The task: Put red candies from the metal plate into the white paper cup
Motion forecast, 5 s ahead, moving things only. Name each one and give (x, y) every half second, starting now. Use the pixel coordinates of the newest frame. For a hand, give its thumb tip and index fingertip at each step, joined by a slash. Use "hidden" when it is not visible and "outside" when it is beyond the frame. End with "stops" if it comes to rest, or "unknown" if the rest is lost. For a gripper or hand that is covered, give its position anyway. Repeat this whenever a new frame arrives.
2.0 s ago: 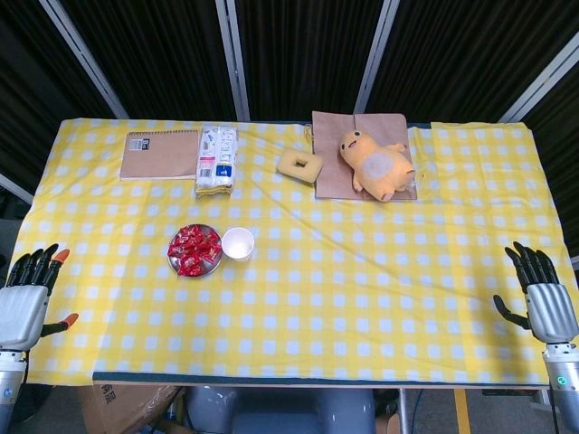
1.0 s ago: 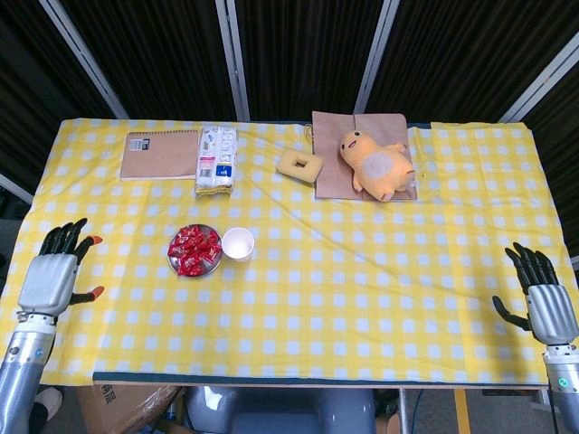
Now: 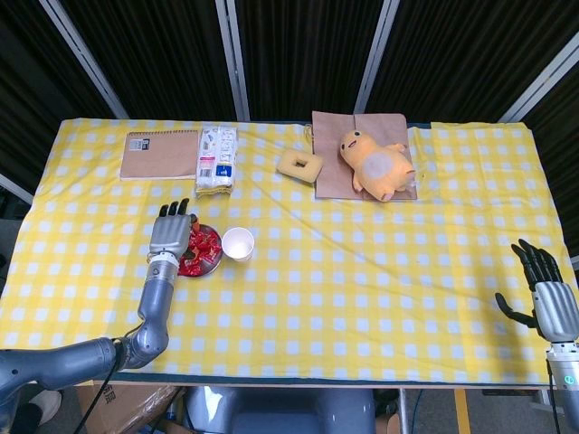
red wrapped candy: (194, 240) (193, 237) (207, 231) (234, 236) (239, 249) stops
red wrapped candy: (190, 259) (190, 259) (190, 259) hidden hidden (190, 259) (190, 259) (190, 259) (192, 262) (189, 250) (229, 231)
left robot hand: (193, 251)/(196, 231) (192, 244)/(194, 231) (207, 237)/(210, 227) (234, 242)/(238, 229) (230, 257)/(232, 233) (192, 269)/(193, 244) (178, 275)/(178, 250) (189, 271)/(193, 250) (192, 269)/(194, 257) (188, 257)/(192, 244) (231, 238)/(233, 227)

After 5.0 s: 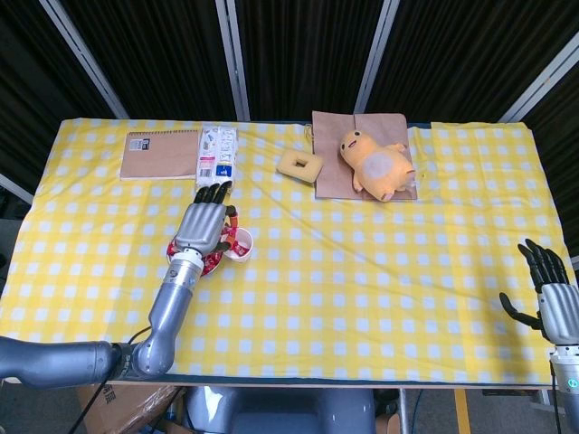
red wrapped candy: (229, 231) (237, 247) stops
red wrapped candy: hidden hidden hidden (196, 253) (196, 253) (196, 253) (196, 253) (196, 253) (196, 253) (196, 250) (206, 237)
left robot hand: (231, 238)/(233, 227) (239, 250)/(240, 232) (225, 251)/(226, 231) (189, 261)/(189, 237) (191, 269)/(195, 244) (195, 270)/(201, 246) (192, 269)/(197, 247) (189, 265)/(192, 243) (192, 265)/(195, 247) (194, 258)/(197, 245) (204, 244)/(208, 232)

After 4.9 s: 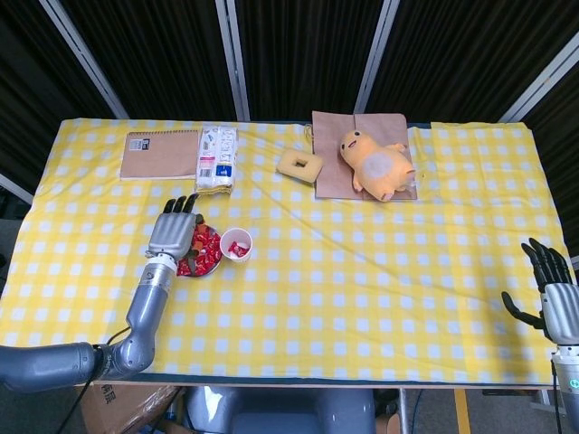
red wrapped candy: (200, 237) (232, 239) (232, 251) stops
left robot hand: (198, 243)/(202, 231) (230, 245)/(233, 233) (218, 253)/(221, 233) (189, 269)/(192, 241) (192, 282)/(199, 250) (193, 279)/(200, 249) (194, 273)/(201, 245) (197, 272)/(203, 246) (196, 270)/(201, 246) (193, 268)/(196, 248) (194, 266)/(197, 252)

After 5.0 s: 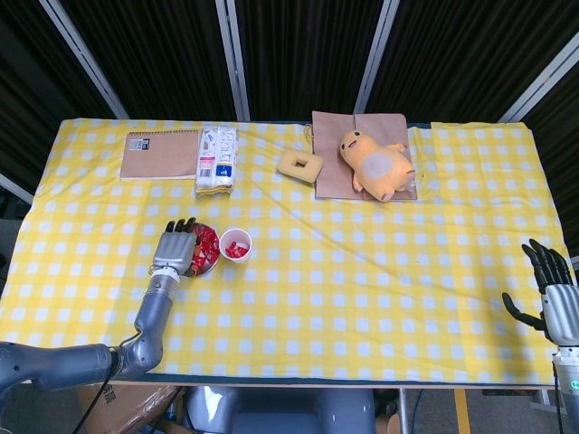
red wrapped candy: (198, 258) (196, 253) (208, 235) (232, 239) (241, 242) stops
left robot hand: (194, 266)/(197, 252) (193, 259)/(196, 248) (204, 241)/(208, 229) (224, 244)/(226, 231) (211, 244)/(214, 225) (192, 255)/(198, 234) (199, 265)/(206, 242) (207, 267)/(213, 245) (203, 265)/(210, 244) stops

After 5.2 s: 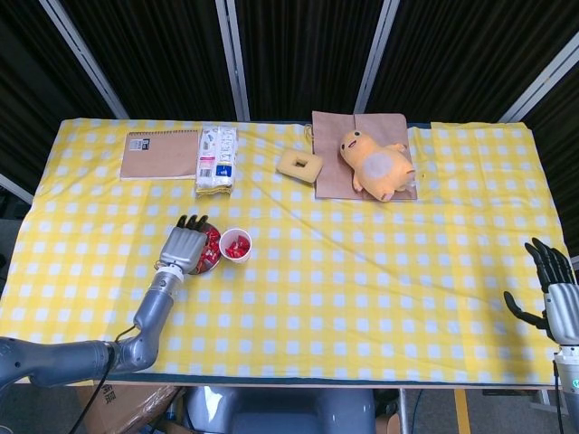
red wrapped candy: (205, 252) (205, 246) (226, 231) (238, 242) stops
left robot hand: (197, 263)/(204, 246) (203, 253)/(208, 240) (223, 238)/(229, 225) (233, 248)/(238, 235) (219, 252)/(226, 231) (182, 255)/(191, 228) (173, 261)/(179, 234) (173, 264)/(179, 239) (176, 264)/(181, 241) stops

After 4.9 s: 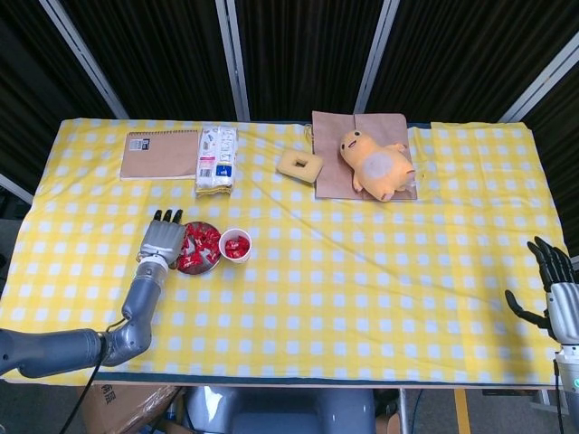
red wrapped candy: (183, 251) (183, 252) (184, 249) (191, 237) (225, 235) (237, 241) (239, 246) stops
left robot hand: (175, 264)/(181, 243) (177, 262)/(182, 246) (180, 256)/(184, 243) (189, 242)/(192, 230) (220, 241)/(224, 229) (230, 248)/(235, 235) (223, 251)/(229, 237) (184, 260)/(190, 237) (180, 273)/(187, 247) (188, 272)/(193, 248) (191, 272)/(196, 249)

